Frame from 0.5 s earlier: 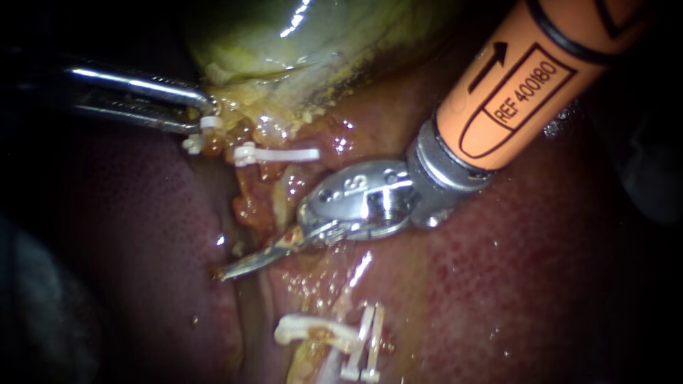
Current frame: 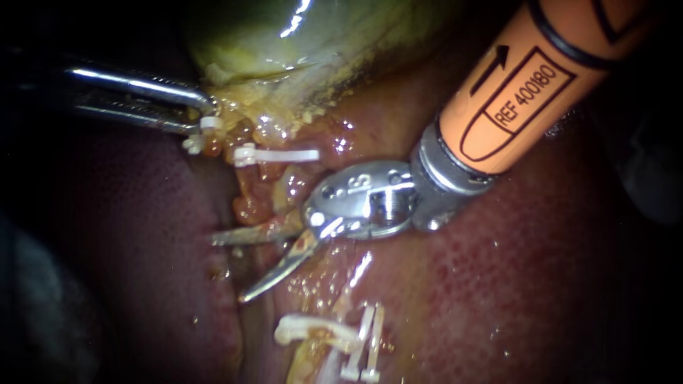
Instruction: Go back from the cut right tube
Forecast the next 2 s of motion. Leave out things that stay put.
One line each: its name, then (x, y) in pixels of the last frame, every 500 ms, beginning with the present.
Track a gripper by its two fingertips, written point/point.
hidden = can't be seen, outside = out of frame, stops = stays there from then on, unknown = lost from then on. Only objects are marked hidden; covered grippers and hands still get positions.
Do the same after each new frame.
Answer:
left gripper: (215, 105)/(206, 129) (216, 106)/(207, 129) (215, 106)/(206, 129) (224, 107)/(215, 131) (238, 110)/(227, 134)
right gripper: (211, 239)/(241, 300) (228, 239)/(255, 302) (335, 202)/(341, 278) (407, 188)/(411, 263) (425, 186)/(428, 260)

